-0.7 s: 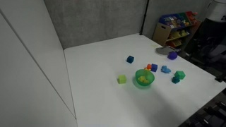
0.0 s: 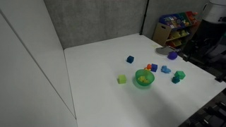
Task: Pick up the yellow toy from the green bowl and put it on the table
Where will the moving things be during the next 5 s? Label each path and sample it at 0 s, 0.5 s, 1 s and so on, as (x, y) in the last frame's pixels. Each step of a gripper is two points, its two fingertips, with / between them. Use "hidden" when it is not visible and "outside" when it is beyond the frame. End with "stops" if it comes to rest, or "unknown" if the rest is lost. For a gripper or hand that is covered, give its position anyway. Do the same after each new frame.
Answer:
yellow toy: (143, 80) (143, 80) (143, 80) (143, 80) (143, 80) (143, 80) (143, 80) (143, 80) (143, 80) (143, 79) (143, 73)
gripper: (202, 55)/(186, 60) (187, 54)/(175, 59) (174, 56)/(164, 60) (165, 61)/(155, 65) (159, 66)/(150, 70) (154, 72)/(146, 76) (152, 75)/(144, 79) (149, 78)/(142, 83) (147, 80)/(141, 83) (145, 80)/(140, 82) (144, 73)/(139, 74)

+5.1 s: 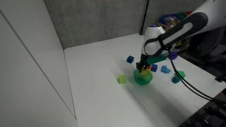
yellow toy: (143, 72) (153, 66) (162, 64) (162, 64) (159, 64) (156, 63) (151, 62) (147, 61) stops
gripper: (145, 71)/(140, 72) (155, 66)/(150, 67) (165, 64)/(160, 65) (166, 65)/(161, 65) (163, 64)/(158, 65) (158, 65)/(153, 65) (158, 65)/(150, 65) (157, 61)/(148, 62) (157, 60)/(148, 61) (167, 59)/(156, 61) (179, 54)/(168, 58)

